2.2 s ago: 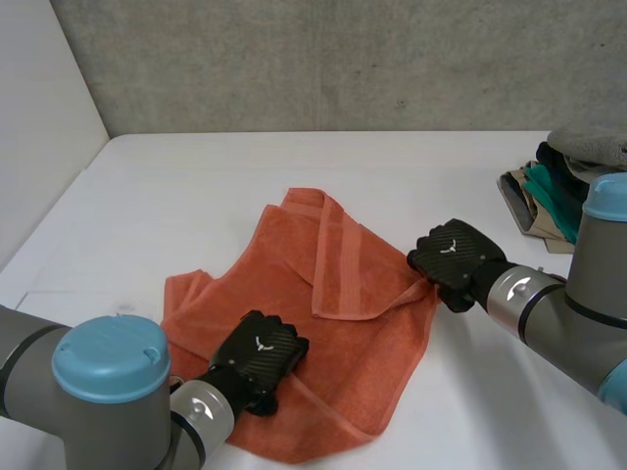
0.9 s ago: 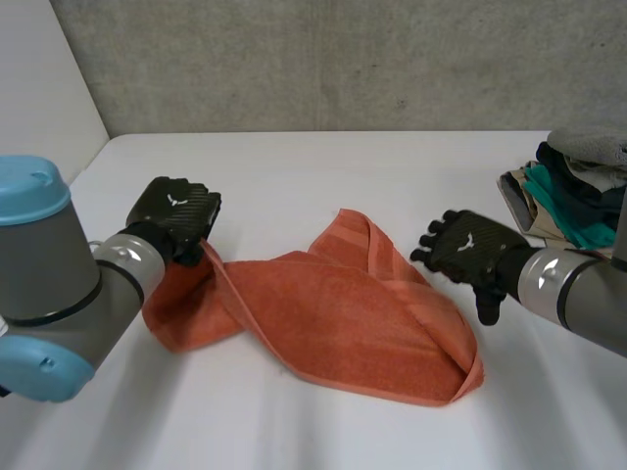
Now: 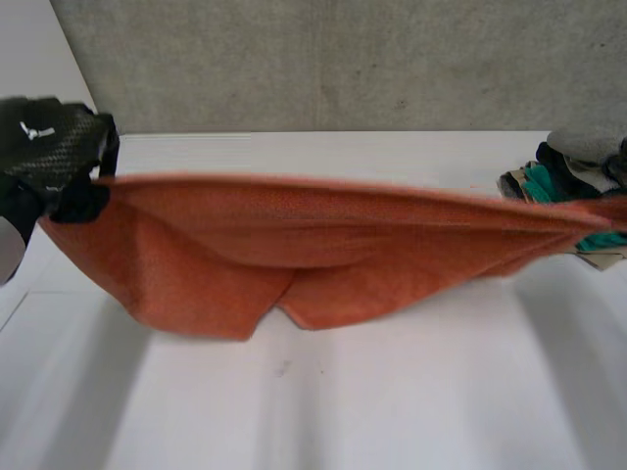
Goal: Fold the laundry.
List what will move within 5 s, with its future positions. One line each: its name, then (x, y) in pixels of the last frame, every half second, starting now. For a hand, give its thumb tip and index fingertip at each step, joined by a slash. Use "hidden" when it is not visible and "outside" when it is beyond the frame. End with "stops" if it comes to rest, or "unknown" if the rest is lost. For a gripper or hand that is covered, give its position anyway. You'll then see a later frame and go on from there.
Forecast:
orange towel: (309, 249) (321, 198) (333, 147) (343, 297) (343, 284) (345, 268) (348, 268) (348, 268) (348, 269) stops
left robot hand: (102, 192)/(111, 171) (126, 162)/(131, 141) (151, 132)/(152, 110) (137, 364)/(153, 339) (167, 264)/(180, 241) (188, 225)/(198, 201) (190, 228)/(200, 204) (191, 229)/(201, 204) (187, 227)/(200, 182) (187, 241)/(205, 162) (195, 270)/(216, 186)
right robot hand: outside outside (542, 132)/(533, 103) (556, 330)/(530, 306) (545, 260)/(528, 239) (500, 227)/(482, 196) (518, 260)/(485, 209) (516, 244)/(488, 203) (512, 226)/(490, 183) (533, 244)/(508, 175) (567, 289)/(542, 226)

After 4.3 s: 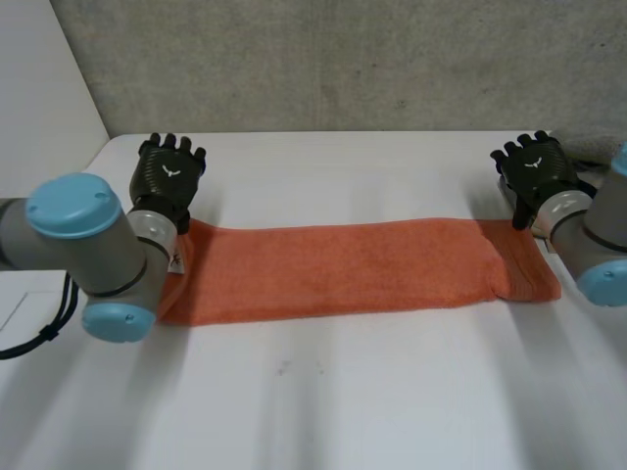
orange towel: (349, 270) (351, 270) (354, 270) (355, 270) (355, 270) (353, 267) (349, 262) (351, 234) (356, 192) (361, 216) (358, 233)
left robot hand: (183, 229)/(201, 153) (192, 258)/(212, 176) (200, 287)/(223, 200) (220, 275)/(235, 207) (216, 252)/(234, 203) (209, 228)/(226, 189) (199, 202)/(214, 169) (165, 183)/(178, 153) (116, 168)/(128, 141) (150, 161)/(163, 135) (175, 185)/(188, 154)
right robot hand: (519, 225)/(495, 155) (553, 271)/(529, 205) (587, 317)/(562, 256) (557, 320)/(529, 262) (558, 316)/(530, 259) (553, 302)/(522, 238) (542, 280)/(507, 207) (554, 215)/(524, 155) (581, 122)/(562, 91) (538, 148)/(521, 123) (506, 193)/(486, 166)

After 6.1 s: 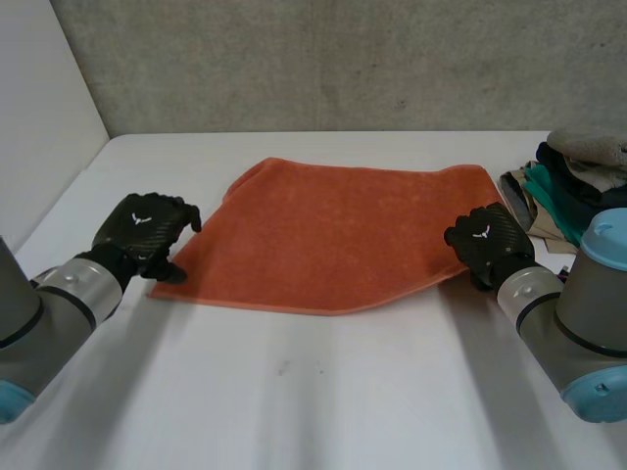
orange towel: (343, 235) (343, 235) (345, 229) (340, 232) (343, 266) (309, 90) (333, 176) (350, 227) (348, 302) (326, 82) (325, 204)
left robot hand: (182, 277)/(198, 229) (163, 307)/(182, 262) (166, 278)/(180, 253) (100, 194)/(115, 166) (143, 211)/(154, 186) (105, 78)/(106, 47) (117, 151)/(120, 123) (121, 215)/(127, 191) (72, 304)/(93, 274) (44, 5)/(47, 0) (44, 176)/(60, 159)
right robot hand: (473, 274)/(452, 245) (473, 274)/(452, 246) (473, 274)/(452, 246) (537, 233)/(509, 206) (513, 233)/(492, 206) (507, 132)/(487, 106) (528, 234)/(515, 210) (563, 290)/(552, 264) (609, 307)/(587, 278) (588, 12)/(586, 0) (581, 172)/(563, 153)

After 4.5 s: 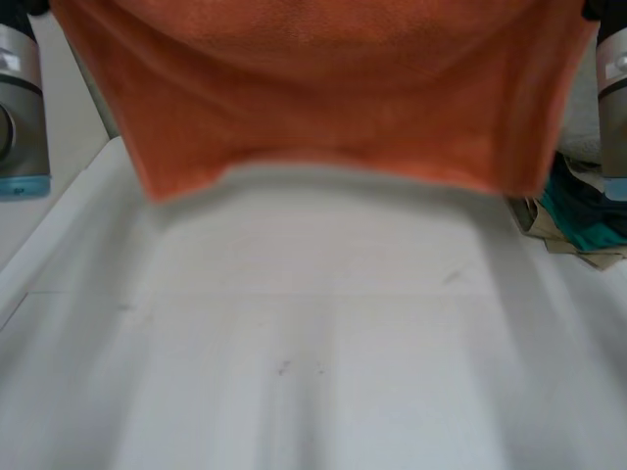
orange towel: (326, 82) (325, 204) (323, 325) (328, 284) (328, 292) (367, 297) (387, 307) (331, 309) (334, 312) (312, 316) (301, 323)
left robot hand: (44, 5)/(47, 0) (44, 176)/(60, 159) (44, 348)/(72, 318) (127, 245)/(138, 219) (130, 273)/(150, 186) (147, 276)/(163, 188) (143, 271)/(159, 181) (169, 272)/(189, 179) (224, 273)/(252, 177) (238, 261)/(262, 160) (250, 314)/(267, 221)
right robot hand: (588, 12)/(586, 0) (581, 172)/(563, 153) (574, 333)/(540, 305) (513, 231)/(497, 204) (539, 306)/(503, 230) (549, 311)/(535, 288) outside (312, 349)/(289, 321) (439, 334)/(419, 294) (382, 303)/(358, 220) (366, 315)/(338, 227)

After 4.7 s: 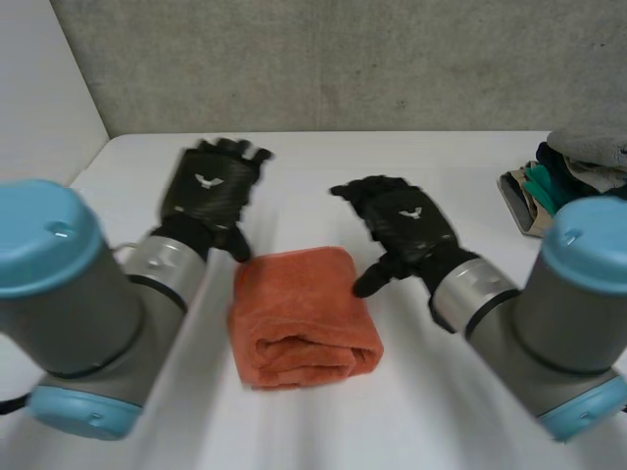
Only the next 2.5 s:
orange towel: (303, 317) (299, 326) (316, 286) (337, 234) (358, 182) (565, 83)
left robot hand: (244, 257)/(266, 154) (254, 353)/(267, 266) (266, 339)/(292, 246) (280, 297)/(323, 193) (293, 255)/(354, 140) (294, 240)/(357, 121)
right robot hand: (360, 290)/(334, 191) (371, 332)/(341, 251) (378, 295)/(348, 227) (383, 237)/(357, 182) (389, 180)/(365, 136) outside

